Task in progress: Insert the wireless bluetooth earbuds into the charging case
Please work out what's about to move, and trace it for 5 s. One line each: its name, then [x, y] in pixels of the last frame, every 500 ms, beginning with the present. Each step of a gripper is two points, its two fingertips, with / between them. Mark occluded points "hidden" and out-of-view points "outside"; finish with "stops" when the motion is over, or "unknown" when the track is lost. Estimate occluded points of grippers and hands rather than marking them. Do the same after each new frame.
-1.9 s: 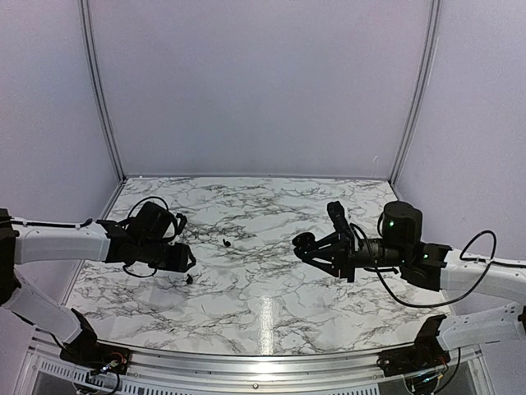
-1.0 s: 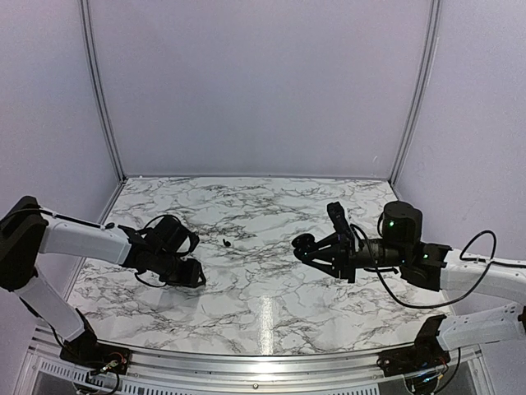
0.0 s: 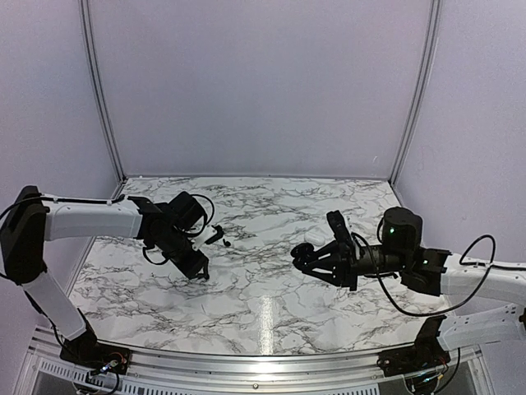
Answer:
black charging case: [302, 253] [300, 258] [300, 258] [299, 259] [296, 258] [292, 254] [287, 248] [284, 246] stops
black earbud: [205, 276] [205, 276] [205, 277] [204, 277] [208, 262] [231, 234] [247, 240] [261, 244] [271, 247] [279, 247] [283, 245]
robot's left gripper: [196, 266]/[205, 275] [201, 270]/[207, 279] [203, 273]/[206, 279] [203, 275]/[205, 279] [207, 257]/[210, 261] [223, 224]/[226, 230] [247, 246]/[249, 254] [259, 238]/[261, 247] [267, 246]/[270, 255] [276, 245]/[278, 253] [280, 244]/[282, 252]
robot's right gripper: [303, 270]/[303, 263] [301, 274]/[300, 267] [300, 275]/[300, 268] [300, 275]/[300, 268] [296, 275]/[296, 267] [291, 268]/[291, 257] [283, 261]/[285, 250] [279, 257]/[281, 246] [277, 260]/[279, 248] stops

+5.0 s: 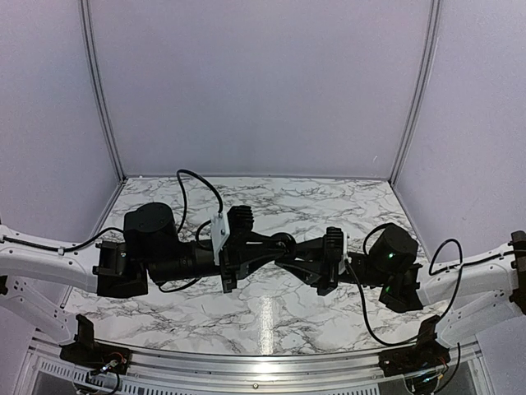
black charging case: [284, 246] [285, 241] [284, 239] [283, 237] [282, 236] [279, 239] [272, 244] [265, 251] [262, 257] [259, 260] [267, 258]
black earbud: [284, 245] [285, 242] hidden hidden hidden hidden hidden hidden hidden [226, 314] [205, 293]
robot's left gripper: [280, 244]/[283, 252] [280, 237]/[283, 245] [279, 234]/[282, 241] [275, 228]/[280, 237] [274, 227]/[281, 239] [246, 220]/[254, 235] [254, 244]/[257, 255] [253, 253]/[256, 266] [257, 253]/[260, 268] [260, 258]/[262, 270] [228, 245]/[235, 258]
robot's right gripper: [276, 260]/[278, 249] [278, 256]/[279, 245] [276, 254]/[278, 244] [277, 251]/[279, 241] [277, 249]/[280, 239] [274, 254]/[276, 245] [266, 260]/[268, 251] [263, 271]/[265, 262] [261, 273]/[262, 265] [260, 276]/[261, 267] [271, 268]/[274, 262]

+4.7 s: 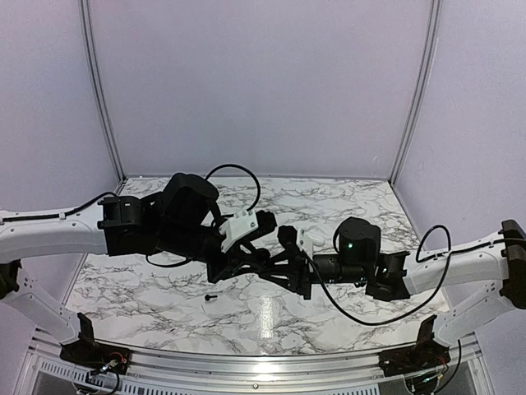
black charging case: [259, 258] [275, 257] [284, 256] [286, 257] [287, 258] [286, 260] [286, 261] [285, 253] [277, 243] [268, 234] [262, 228]
black earbud: [210, 297] [201, 290] [196, 286] [196, 286] [196, 286] [196, 286] [196, 285] [202, 261] [216, 221] [235, 215] [250, 221]
robot's left gripper: [258, 256]/[261, 267] [190, 238]/[203, 244] [185, 258]/[199, 262] [187, 275]/[200, 282] [191, 282]/[199, 287] [192, 282]/[199, 287] [194, 283]/[198, 286] [201, 262]/[205, 264] [210, 208]/[213, 209] [237, 205]/[239, 208] [248, 216]/[250, 219]
robot's right gripper: [260, 275]/[261, 267] [282, 271]/[285, 265] [283, 270]/[285, 264] [286, 271]/[288, 264] [286, 272]/[288, 265] [286, 273]/[288, 267] [286, 273]/[288, 267] [282, 267]/[285, 261] [275, 254]/[278, 246] [260, 249]/[263, 240] [256, 239]/[259, 230]

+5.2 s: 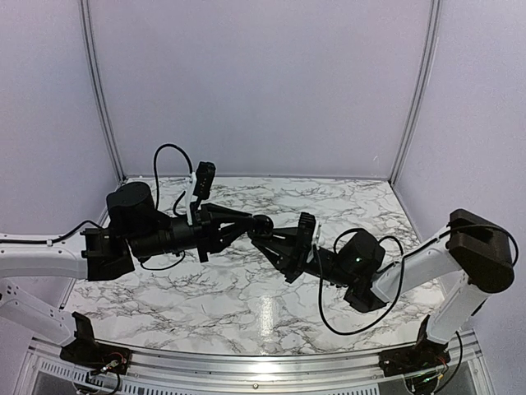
black charging case: [261, 226] [260, 225] [259, 225] [259, 223] [260, 221] [260, 221] [261, 221] [286, 221] [300, 229] [304, 232] [305, 231]
robot's left gripper: [251, 219]/[253, 222] [252, 219]/[254, 222] [254, 220]/[256, 223] [253, 218]/[255, 221] [251, 216]/[254, 220] [247, 215]/[254, 223] [231, 208]/[241, 217] [214, 195]/[229, 200] [216, 226]/[229, 232] [225, 232]/[232, 242] [225, 233]/[230, 242]
robot's right gripper: [254, 239]/[257, 231] [252, 239]/[256, 231] [251, 239]/[254, 230] [251, 237]/[254, 229] [251, 236]/[255, 228] [252, 234]/[256, 226] [254, 235]/[257, 226] [281, 234]/[284, 226] [295, 241]/[299, 234] stops

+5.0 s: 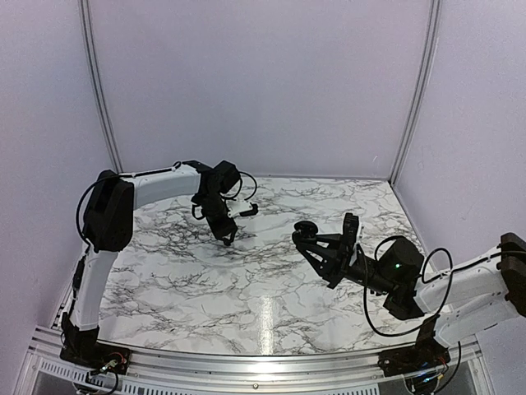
black charging case: [305, 231] [306, 231] [306, 231] [309, 231] [313, 232] [318, 233] [319, 234] [319, 234] [313, 232] [304, 226] [299, 216]
black earbud: [227, 243] [226, 243] [217, 251] [206, 276] [197, 304] [196, 304] [196, 304] [200, 298] [228, 239] [257, 220] [279, 212]
robot's left gripper: [225, 233]/[230, 242] [223, 238]/[227, 245] [217, 247]/[220, 249] [199, 285]/[202, 288] [196, 301]/[200, 305] [195, 300]/[201, 306] [197, 301]/[201, 306] [202, 292]/[205, 296] [223, 225]/[226, 228] [252, 208]/[255, 210] [278, 210]/[281, 212]
robot's right gripper: [299, 244]/[302, 237] [299, 243]/[302, 236] [299, 243]/[302, 236] [304, 240]/[307, 233] [307, 245]/[310, 237] [311, 246]/[314, 238] [312, 246]/[316, 239] [312, 246]/[316, 239] [305, 243]/[309, 235] [295, 240]/[301, 231] [291, 223]/[299, 216]

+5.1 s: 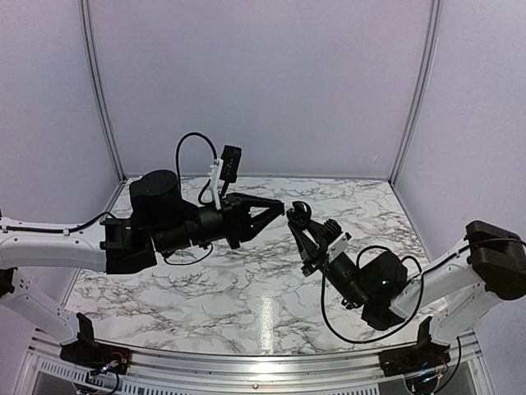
black charging case: [298, 213] [298, 211] [298, 211] [298, 210] [297, 211] [297, 211] [298, 210] [298, 210] [298, 210] [293, 220] [284, 237]
black earbud: [283, 211] [288, 204] [293, 205] [295, 206] [296, 208] [296, 209] [296, 211] [296, 211] hidden hidden hidden
robot's left gripper: [279, 206]/[282, 208] [285, 201]/[288, 201] [290, 206]/[294, 206] [291, 206]/[295, 206] [291, 206]/[295, 206] [292, 208]/[295, 208] [289, 210]/[293, 209] [287, 209]/[293, 209] [285, 209]/[294, 209] [268, 214]/[281, 216] [242, 218]/[254, 249]
robot's right gripper: [290, 223]/[298, 216] [289, 221]/[297, 215] [288, 219]/[297, 213] [288, 219]/[297, 214] [288, 221]/[296, 216] [288, 221]/[296, 216] [289, 219]/[297, 214] [289, 219]/[297, 214] [289, 221]/[297, 215] [292, 220]/[300, 215] [282, 236]/[287, 227]

